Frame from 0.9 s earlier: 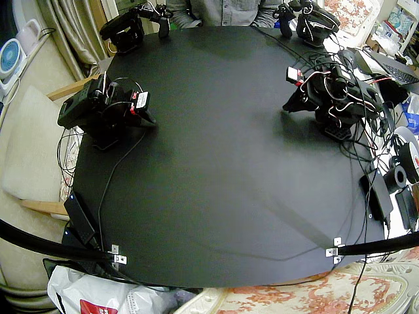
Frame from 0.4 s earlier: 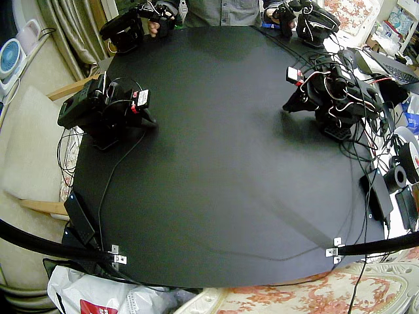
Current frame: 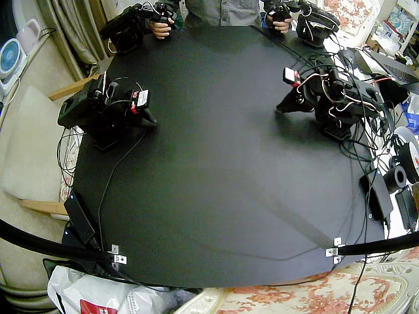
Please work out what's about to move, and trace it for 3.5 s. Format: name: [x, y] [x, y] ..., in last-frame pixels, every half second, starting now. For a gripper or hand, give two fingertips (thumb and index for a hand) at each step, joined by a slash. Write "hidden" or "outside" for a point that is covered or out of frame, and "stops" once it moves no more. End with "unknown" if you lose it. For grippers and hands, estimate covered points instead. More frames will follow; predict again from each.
right gripper: [276, 107]/[282, 113] [270, 104]/[276, 109] [260, 86]/[266, 92] [257, 71]/[261, 77] [254, 57]/[256, 62] [258, 60]/[259, 65] [271, 92]/[275, 96] [280, 111]/[284, 115]
outstretched hand: outside [224, 108]/[237, 171] [222, 124]/[234, 180] outside outside outside outside outside
operator hand on the right: [269, 18]/[274, 23] [268, 16]/[270, 20] [268, 5]/[282, 1] outside outside outside outside [274, 16]/[277, 25]

